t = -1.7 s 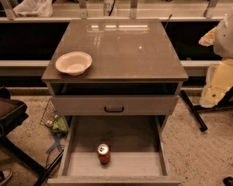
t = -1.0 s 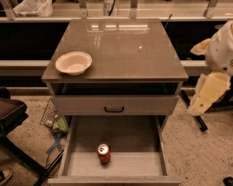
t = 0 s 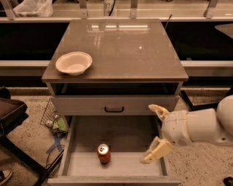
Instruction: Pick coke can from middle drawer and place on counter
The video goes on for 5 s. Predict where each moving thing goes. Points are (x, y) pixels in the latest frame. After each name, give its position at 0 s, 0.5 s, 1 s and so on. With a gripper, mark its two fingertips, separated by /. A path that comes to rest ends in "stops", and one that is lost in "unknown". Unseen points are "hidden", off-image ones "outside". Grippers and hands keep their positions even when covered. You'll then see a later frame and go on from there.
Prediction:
robot gripper with yellow fingers: (149, 106)/(141, 161) (147, 104)/(135, 155) (145, 101)/(129, 149) (133, 109)/(119, 153) (118, 117)/(107, 158) (112, 124)/(104, 164) (108, 128)/(102, 167) (104, 131)/(99, 167) (99, 135)/(95, 166) (96, 141)/(94, 161) (95, 144)/(94, 157)

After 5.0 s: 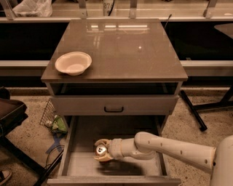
red coke can: (102, 154) (102, 154) (102, 152) (101, 150) (101, 149) (102, 135) (103, 121) (104, 115) (111, 90) (116, 60) (111, 41)
robot gripper with yellow fingers: (95, 144)/(94, 157) (95, 144)/(94, 157) (94, 142)/(93, 155) (94, 140)/(91, 153) (93, 137)/(90, 150) (93, 122)/(90, 136) (94, 107)/(89, 121) (95, 100)/(90, 114) (102, 74)/(97, 86) (109, 42)/(102, 52) (104, 24)/(98, 34)

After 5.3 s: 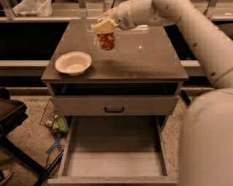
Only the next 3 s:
red coke can: (106, 34) (105, 31) (106, 26) (107, 31) (107, 34) stops
robot gripper with yellow fingers: (98, 18)/(92, 27) (97, 16)/(92, 23) (100, 12)/(95, 18) (101, 16)/(96, 22) (102, 20)/(97, 25) (101, 20)/(95, 27) (100, 20)/(94, 28)

